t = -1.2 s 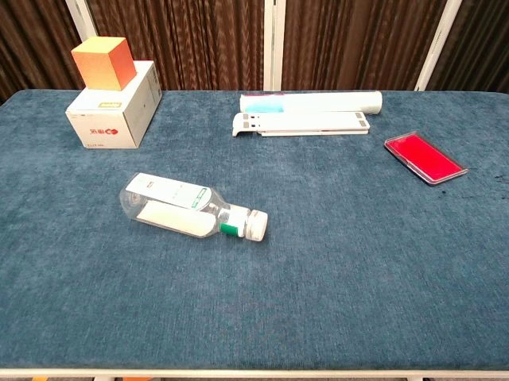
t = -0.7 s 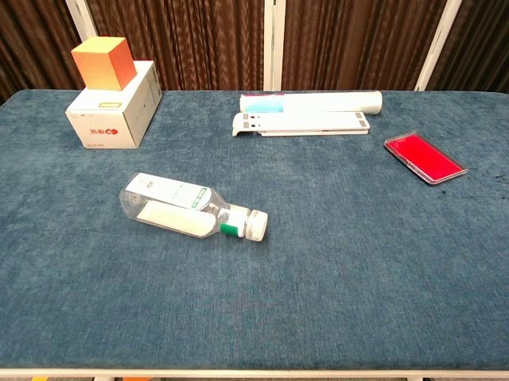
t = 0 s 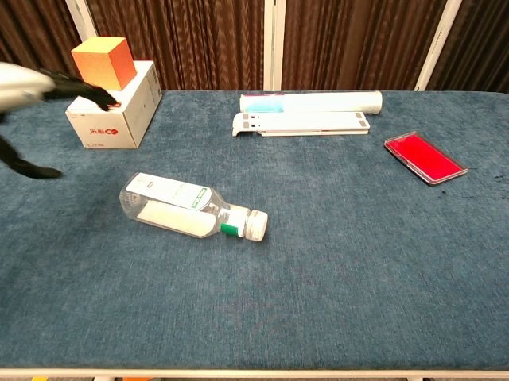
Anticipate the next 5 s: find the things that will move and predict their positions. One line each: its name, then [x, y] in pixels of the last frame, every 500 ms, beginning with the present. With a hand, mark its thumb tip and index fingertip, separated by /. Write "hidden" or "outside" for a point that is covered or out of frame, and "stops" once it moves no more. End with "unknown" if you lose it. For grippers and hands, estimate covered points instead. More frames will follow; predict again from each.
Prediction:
clear plastic bottle: [183, 207] [183, 207] [191, 188] [207, 156] [228, 136] [237, 132] stops
white bottle cap: [258, 226] [258, 226] [271, 181] [288, 115] [311, 80] [322, 77] [323, 78] [325, 80] [325, 72] [326, 76] [327, 76]
left robot hand: [61, 175]/[109, 110] [138, 216]/[183, 165] [164, 208]/[192, 172] [181, 188]/[195, 160] [199, 175]/[209, 149] [206, 171]/[216, 144] stops
right robot hand: outside outside outside [484, 110]/[403, 8] [435, 123]/[360, 35] [400, 136]/[325, 57] [394, 142]/[316, 63] [394, 141]/[312, 60] [398, 131]/[321, 52] [397, 136]/[319, 58] [398, 137]/[315, 54]

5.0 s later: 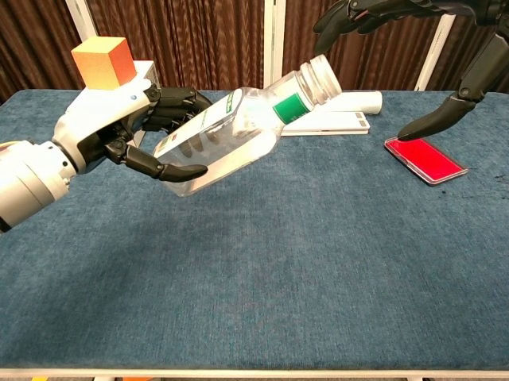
clear plastic bottle: [238, 130] [238, 127] [239, 121] [239, 125] [240, 125] [242, 122] [245, 116] [243, 115] [228, 132] [190, 179] [177, 193]
white bottle cap: [327, 76] [328, 72] [332, 67] [332, 70] [333, 71] [335, 63] [337, 52] [333, 43] [351, 26] [388, 63] [376, 138]
left robot hand: [208, 169]/[218, 143] [208, 167]/[218, 141] [207, 164]/[217, 136] [208, 166]/[218, 138] [208, 166]/[218, 139] [210, 165]/[220, 138] [211, 161]/[221, 134] [208, 161]/[219, 135] [197, 171]/[207, 145] [161, 203]/[181, 170] [112, 185]/[130, 134]
right robot hand: [398, 137]/[315, 54] [399, 126]/[319, 41] [402, 132]/[327, 52] [402, 132]/[320, 51] [399, 128]/[317, 44] [381, 102]/[312, 28] [352, 75]/[305, 26] [343, 64]/[306, 34] [362, 46]/[326, 24] [399, 81]/[365, 59] [385, 152]/[358, 134]

